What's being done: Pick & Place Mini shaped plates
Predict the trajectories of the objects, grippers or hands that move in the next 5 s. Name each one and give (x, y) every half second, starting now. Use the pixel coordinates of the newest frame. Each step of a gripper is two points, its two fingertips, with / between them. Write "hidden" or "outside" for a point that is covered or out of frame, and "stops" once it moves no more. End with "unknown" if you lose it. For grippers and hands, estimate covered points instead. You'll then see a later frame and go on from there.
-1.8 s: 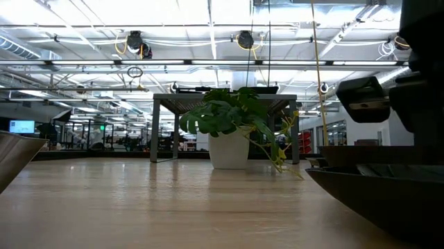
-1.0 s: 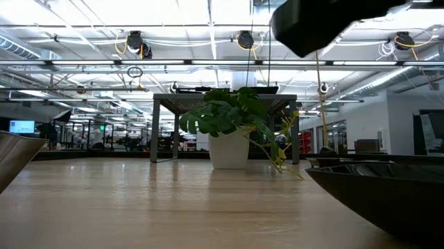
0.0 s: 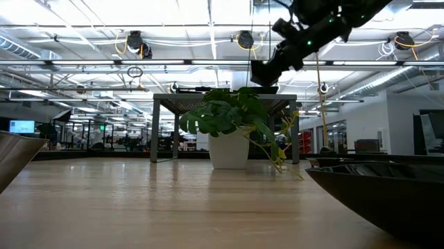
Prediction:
black flared mini bowl: hidden hidden hidden hidden hidden hidden hidden hidden hidden (301, 58) (270, 57)
robot's right gripper: (260, 71)/(260, 71) (258, 73)/(258, 73) (259, 69)/(258, 68) (293, 50)/(289, 52) (436, 24)/(411, 41) outside outside outside outside (291, 45)/(291, 45) (281, 55)/(281, 55)

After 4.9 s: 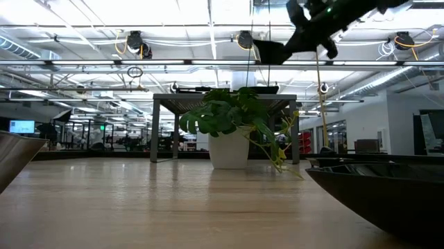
black flared mini bowl: (271, 53) (263, 75) (261, 88) stops
black oval dish: hidden hidden hidden hidden hidden hidden hidden hidden hidden (423, 156) (380, 158)
robot's right gripper: (283, 49)/(283, 49) (274, 73)/(274, 73) (273, 76)/(274, 77) (264, 61)/(268, 65) (306, 52)/(305, 60) (418, 83)/(409, 92) outside outside outside (443, 135)/(443, 135) (361, 156)/(361, 156)

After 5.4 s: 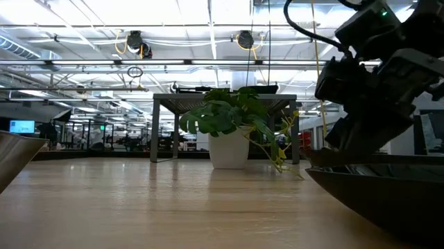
black oval dish: (361, 169) (362, 173) (362, 173) (362, 173) (367, 173) (371, 173) (371, 173) (371, 173) (371, 173) (371, 173) (362, 173)
robot's left gripper: outside outside (267, 82)/(251, 97) (303, 112)/(285, 132) (323, 141)/(307, 166) (330, 140)/(316, 165) (319, 158)/(316, 163) (297, 150)/(296, 152) (271, 68)/(271, 69) outside outside
robot's right gripper: (345, 160)/(341, 162) (344, 92)/(330, 107) (346, 79)/(333, 93) (347, 85)/(333, 96) (344, 87)/(331, 98) (344, 87)/(331, 98) (345, 88)/(331, 98) (352, 102)/(343, 113) (385, 129)/(380, 147) (402, 157)/(396, 175) (391, 168)/(385, 175)

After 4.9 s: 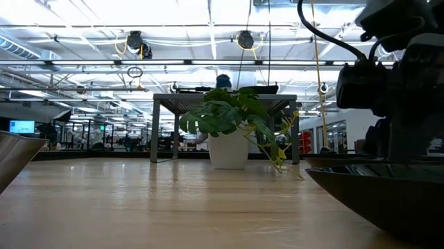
black oval dish: (371, 173) (324, 172) (276, 172) (228, 171) (223, 172) (220, 173) (220, 173) (226, 172) (244, 171) (245, 169) (249, 134)
leafy plant in white pot: (230, 129) (225, 129) (221, 129) (216, 129) stops
robot's left gripper: outside outside outside outside outside outside (202, 133)/(171, 140) (206, 156)/(181, 164) (208, 161)/(187, 169) (217, 157)/(202, 164) (208, 154)/(208, 154)
robot's right gripper: (395, 169)/(387, 180) (368, 154)/(367, 155) (277, 149)/(277, 149) (241, 157)/(242, 160) (256, 79)/(252, 98) (299, 30)/(290, 51) (303, 52)/(294, 65) (304, 53)/(296, 66) (309, 59)/(301, 71) (309, 59)/(301, 71) (324, 43)/(314, 57)

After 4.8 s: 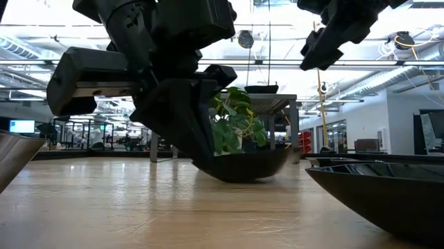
black oval dish: (242, 165) (259, 88) (245, 26) (226, 59) (223, 84) (222, 90) hidden hidden hidden hidden hidden
black footed rectangular plate: (357, 173) (357, 173) (357, 173) (357, 173) (357, 173) (357, 173) (357, 173) (357, 173) (357, 173) (357, 173) (348, 168)
robot's left gripper: (210, 161)/(209, 161) (220, 82)/(220, 82) outside (220, 56)/(220, 56) (217, 81)/(217, 81) (217, 82)/(217, 84) (220, 43)/(223, 43) (228, 8)/outside outside outside outside
robot's right gripper: (314, 53)/(305, 66) (340, 28)/(328, 43) (358, 63)/(344, 73) (363, 70)/(347, 78) (361, 60)/(345, 67) (361, 60)/(345, 67) (358, 21)/(342, 31) (343, 87)/(335, 94) (373, 143)/(359, 144) (364, 171)/(350, 164) (358, 170)/(356, 169)

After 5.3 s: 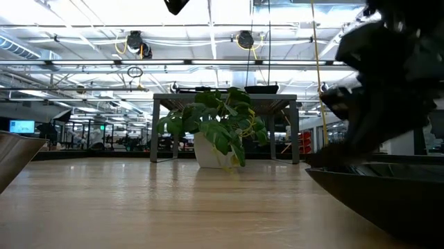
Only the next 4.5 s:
black footed rectangular plate: (333, 160) (264, 157) (194, 154) (169, 162) (170, 168) (170, 168) (170, 168) (170, 171) (197, 77) (209, 1)
robot's left gripper: outside outside outside outside (147, 44)/(123, 33) (155, 101)/(130, 105) (163, 161)/(137, 176) (143, 175)/(141, 177) (172, 111)/(169, 113) outside
robot's right gripper: (351, 152)/(350, 152) (232, 123)/(232, 123) (177, 140)/(177, 140) (193, 129)/(186, 126) (261, 33)/(251, 41) outside/(302, 2) (331, 25)/(318, 35) (338, 36)/(325, 46) stops

